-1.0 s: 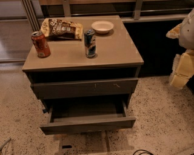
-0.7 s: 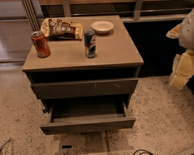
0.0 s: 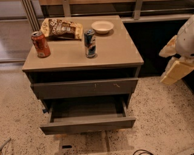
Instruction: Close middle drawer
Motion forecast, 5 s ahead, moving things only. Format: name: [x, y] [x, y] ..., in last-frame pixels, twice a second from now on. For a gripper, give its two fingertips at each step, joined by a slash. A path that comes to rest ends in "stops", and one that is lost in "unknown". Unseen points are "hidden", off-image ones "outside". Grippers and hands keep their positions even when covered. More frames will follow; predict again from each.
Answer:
robot gripper: [159, 55]/[160, 83] [152, 71]/[152, 90] [145, 87]/[145, 97] [138, 101]/[138, 105] [132, 111]/[133, 114] [122, 123]/[123, 126] [116, 130]/[117, 134] [117, 132]/[117, 136] [117, 136]/[118, 139] [115, 136]/[115, 139] [114, 136]/[114, 139]

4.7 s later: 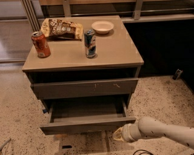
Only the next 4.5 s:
dark gray wooden drawer: [88, 117] [88, 117] [88, 117] [88, 116] [88, 114] [87, 111] [87, 108] [87, 106] [87, 105] [87, 104]
robot gripper: [114, 135]/[114, 138] [114, 136]/[114, 139] [114, 132]/[114, 135] [115, 127]/[114, 129] [113, 122]/[112, 124] [112, 118]/[112, 120] [111, 114]/[110, 116] [110, 111]/[109, 113] stops

